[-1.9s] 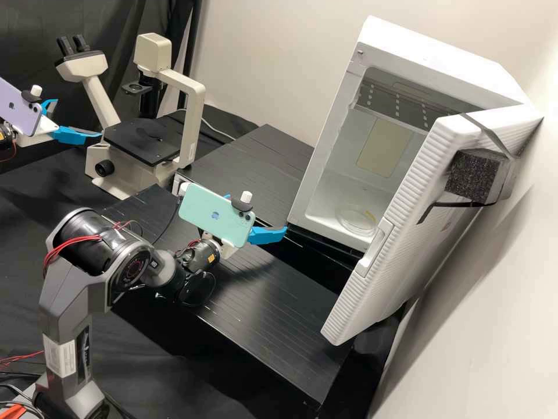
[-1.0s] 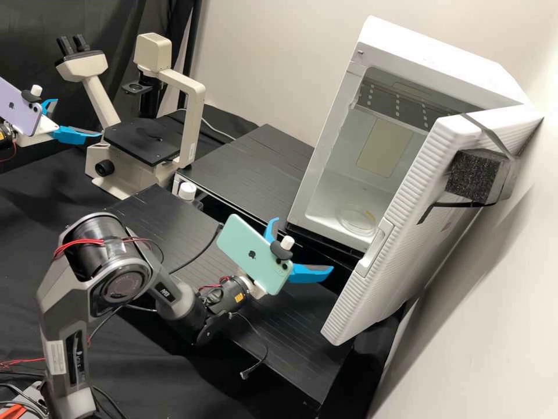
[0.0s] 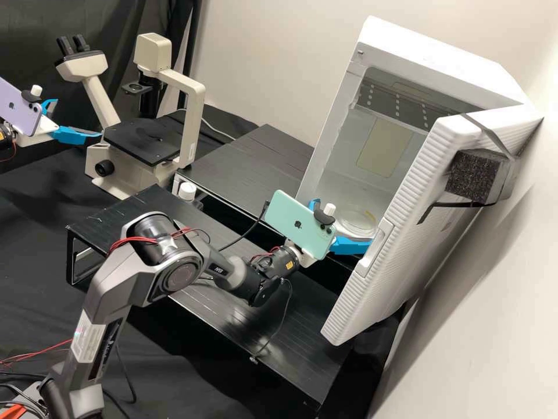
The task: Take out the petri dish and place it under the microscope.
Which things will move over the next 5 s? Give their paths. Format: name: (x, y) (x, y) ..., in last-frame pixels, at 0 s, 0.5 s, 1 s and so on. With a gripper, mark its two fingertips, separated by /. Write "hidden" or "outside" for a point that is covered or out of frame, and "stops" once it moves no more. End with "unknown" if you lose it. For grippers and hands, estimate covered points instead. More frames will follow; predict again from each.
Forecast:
robot's right gripper: (372, 242)/(316, 202) (382, 243)/(328, 205) (382, 236)/(328, 201) (383, 235)/(329, 200) (373, 226)/(343, 204) (371, 226)/(341, 204) (380, 242)/(328, 204) (376, 240)/(321, 205) (388, 244)/(333, 209) (377, 236)/(345, 215) (375, 236)/(344, 215)

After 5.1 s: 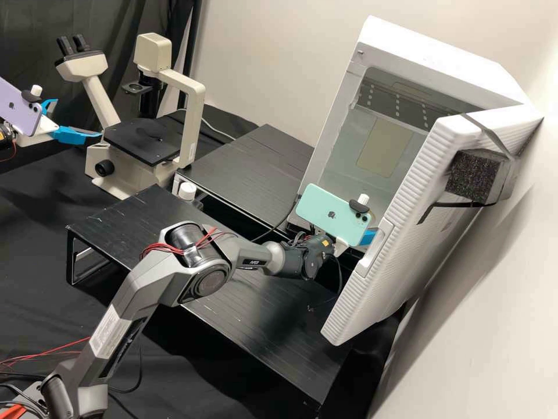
clear petri dish: (357, 216) (358, 216) (358, 215) (361, 217) (365, 221) (316, 206) (253, 187) (191, 167) (154, 146) hidden hidden
robot's right gripper: (375, 236)/(344, 215) (373, 234)/(342, 213) (373, 233)/(342, 211) (373, 231)/(342, 209) (384, 236)/(352, 212) (373, 243)/(340, 217) (324, 251)/(289, 225) (251, 187)/(206, 172) (173, 146)/(127, 141) (151, 120)/(108, 120) (138, 116)/(97, 117)

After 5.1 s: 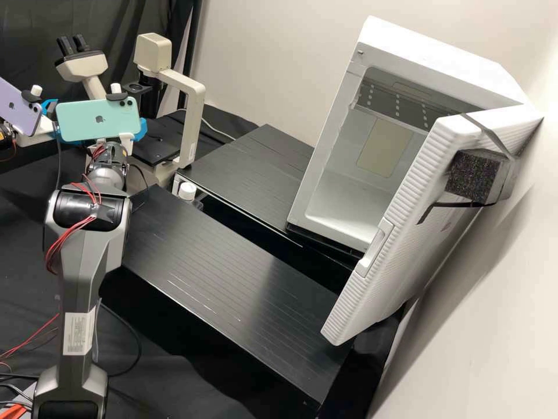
robot's right gripper: (140, 118)/(100, 119) (159, 139)/(122, 139) (161, 134)/(124, 133) (162, 132)/(123, 132) (165, 117)/(126, 119) (151, 130)/(114, 135) (160, 129)/(125, 130) (171, 130)/(136, 129) (169, 129)/(134, 128) (181, 131)/(120, 129) (181, 132)/(120, 131)

